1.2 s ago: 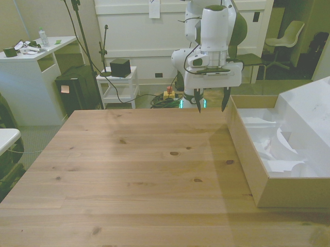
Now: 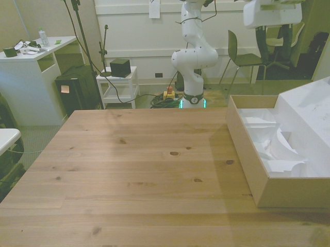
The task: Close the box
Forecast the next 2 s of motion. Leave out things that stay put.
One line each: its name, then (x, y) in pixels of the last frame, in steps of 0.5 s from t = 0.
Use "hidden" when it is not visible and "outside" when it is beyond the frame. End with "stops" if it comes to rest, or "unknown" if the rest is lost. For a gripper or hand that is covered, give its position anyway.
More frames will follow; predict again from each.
cardboard box with hinged lid: (287, 146) (287, 146) (287, 146) (287, 143) (288, 140)

